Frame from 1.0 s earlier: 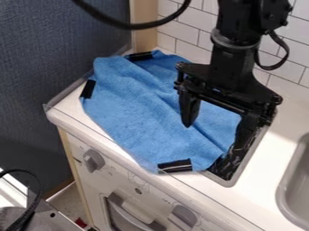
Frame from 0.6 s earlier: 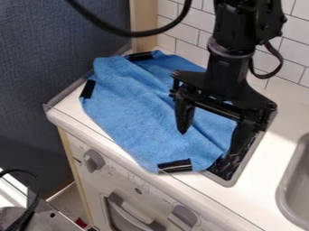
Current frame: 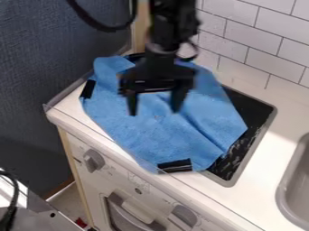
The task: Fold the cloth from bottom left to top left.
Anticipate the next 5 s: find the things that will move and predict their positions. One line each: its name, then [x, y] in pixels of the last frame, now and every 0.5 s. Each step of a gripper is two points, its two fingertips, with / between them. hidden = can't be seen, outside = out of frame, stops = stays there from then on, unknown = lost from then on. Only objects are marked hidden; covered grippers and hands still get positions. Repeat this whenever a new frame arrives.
blue cloth: [162, 111] [162, 111] [162, 111] [162, 111] [162, 111] [163, 112] [168, 113] [187, 104] [198, 91] [201, 95] [204, 100]
black robot gripper: [133, 115]/[175, 112] [105, 126]/[138, 114] [100, 131]/[132, 119] [104, 132]/[131, 121] [108, 131]/[129, 121] [112, 126]/[128, 118] [118, 107]/[127, 104] [170, 73]/[178, 71] [222, 58]/[230, 57] [221, 70]/[243, 68] [219, 81]/[256, 80]

